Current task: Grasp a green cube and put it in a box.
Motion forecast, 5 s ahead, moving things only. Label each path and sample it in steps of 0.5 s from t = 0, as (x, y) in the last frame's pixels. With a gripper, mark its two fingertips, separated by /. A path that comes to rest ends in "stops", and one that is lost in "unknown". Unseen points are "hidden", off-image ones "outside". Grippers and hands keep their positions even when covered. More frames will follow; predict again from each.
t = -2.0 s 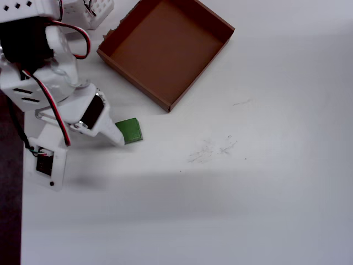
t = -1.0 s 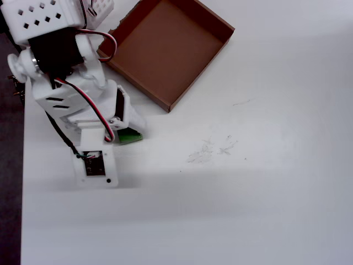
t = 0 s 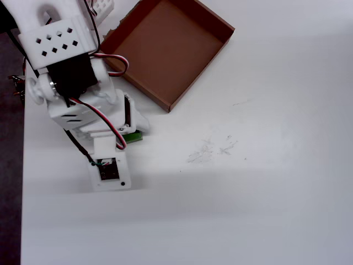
green cube: (129, 131) (135, 120) (141, 109) (147, 98) hidden hidden hidden hidden (165, 77) stops
white robot gripper: (149, 130)/(115, 134) (152, 118)/(122, 123) (156, 107)/(129, 112) (159, 95)/(135, 102) (175, 62)/(153, 70) (175, 69)/(153, 77) (176, 73)/(154, 80) (180, 71)/(153, 81) (170, 79)/(139, 87) (99, 77)/(72, 73) (90, 87)/(67, 80)

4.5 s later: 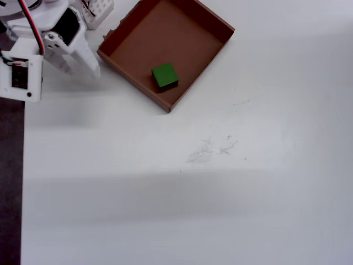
white robot gripper: (99, 77)/(72, 73) (90, 87)/(67, 80) (86, 88)/(64, 81) stops

